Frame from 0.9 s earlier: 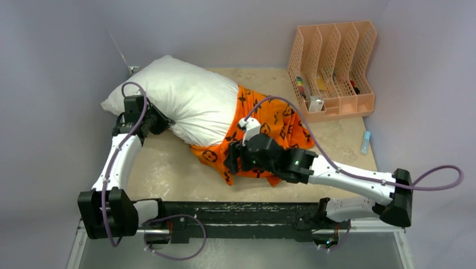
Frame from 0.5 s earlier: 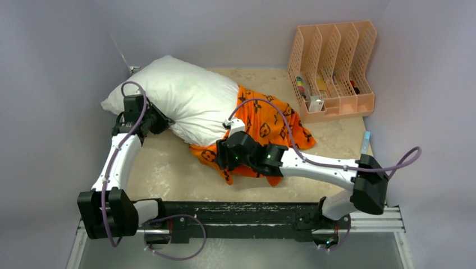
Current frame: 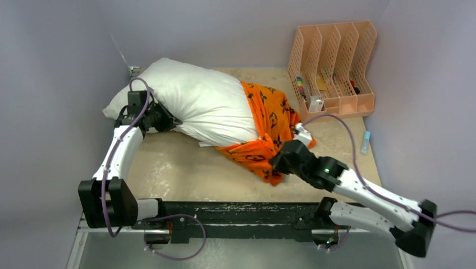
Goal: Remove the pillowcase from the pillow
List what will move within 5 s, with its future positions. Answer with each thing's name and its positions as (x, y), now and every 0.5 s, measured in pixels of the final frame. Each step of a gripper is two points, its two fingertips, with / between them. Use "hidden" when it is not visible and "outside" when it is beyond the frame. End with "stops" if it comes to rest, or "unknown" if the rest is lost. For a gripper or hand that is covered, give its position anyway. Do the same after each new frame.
white pillow: (195, 106) (196, 106) (195, 108) (195, 108) (187, 104) (182, 102) (177, 109) stops
orange patterned pillowcase: (268, 132) (270, 132) (273, 133) (273, 133) (266, 134) (262, 135) (260, 140) (259, 144) (262, 141) (287, 153) (298, 166)
robot's left gripper: (178, 122)/(179, 121) (167, 118)/(175, 111) (202, 132)/(214, 126) (232, 146)/(249, 139) (221, 122)/(222, 121) (184, 113)/(185, 113) (175, 134)/(176, 133) (170, 140)/(171, 139) (171, 138)/(172, 138) (172, 137)/(173, 136) (176, 138)/(177, 138)
robot's right gripper: (271, 161)/(271, 161) (284, 151)/(284, 151) (276, 152)/(276, 152) (274, 150)/(274, 150) (280, 151)/(280, 151) (273, 160)/(276, 160) (262, 110)/(283, 111) (257, 126)/(270, 130) (298, 109)/(298, 109) (345, 116)/(345, 116) (302, 126)/(322, 131)

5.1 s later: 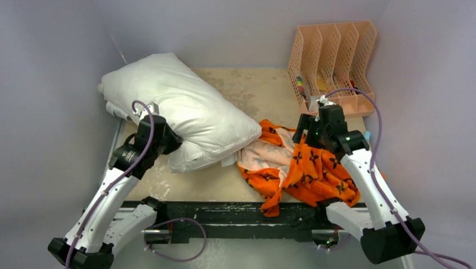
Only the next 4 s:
white pillow: (177, 112) (178, 112) (181, 114) (188, 119) (196, 129) (201, 134) stops
orange patterned pillowcase: (297, 168) (299, 169) (304, 162) (318, 144) (327, 131) (329, 138) (318, 149) stops
robot's left gripper: (180, 139)/(181, 138) (184, 140)/(185, 140) (195, 145)/(196, 145) (240, 154)/(241, 154) (244, 152)/(258, 152) (217, 141)/(234, 139) (206, 137)/(226, 135) (161, 96)/(182, 87) (124, 113)/(145, 98)
robot's right gripper: (294, 137)/(314, 142) (273, 169)/(289, 170) (308, 131)/(308, 131) (337, 106)/(337, 106) (328, 106)/(328, 106) (348, 94)/(349, 94) (309, 130)/(329, 135) (286, 108)/(307, 107) (307, 98)/(334, 99)

